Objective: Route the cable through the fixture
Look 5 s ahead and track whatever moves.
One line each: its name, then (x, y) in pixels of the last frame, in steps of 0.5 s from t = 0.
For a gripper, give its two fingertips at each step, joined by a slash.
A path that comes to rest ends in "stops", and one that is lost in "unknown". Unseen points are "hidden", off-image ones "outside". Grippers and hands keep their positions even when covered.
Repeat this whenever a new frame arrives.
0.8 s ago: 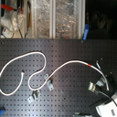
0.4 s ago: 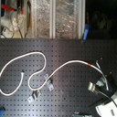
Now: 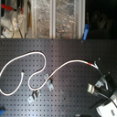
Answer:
white cable with red band: (44, 73) (45, 72) (45, 72) (45, 72) (45, 71) (44, 71) (43, 70) (43, 69) stops
robot gripper: (103, 78)/(105, 76) (105, 75)/(108, 73) (107, 72)/(110, 70) (107, 69)/(110, 68) (104, 67)/(106, 66) (100, 66)/(103, 64) (98, 64)/(101, 63) (95, 63)/(98, 61) (93, 62)/(96, 60) (93, 61)/(96, 60) (94, 62)/(97, 60)

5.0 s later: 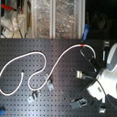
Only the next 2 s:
robot gripper: (94, 62)/(97, 60) (94, 61)/(97, 60) (94, 59)/(97, 58) (93, 57)/(96, 56) (92, 55)/(95, 53)

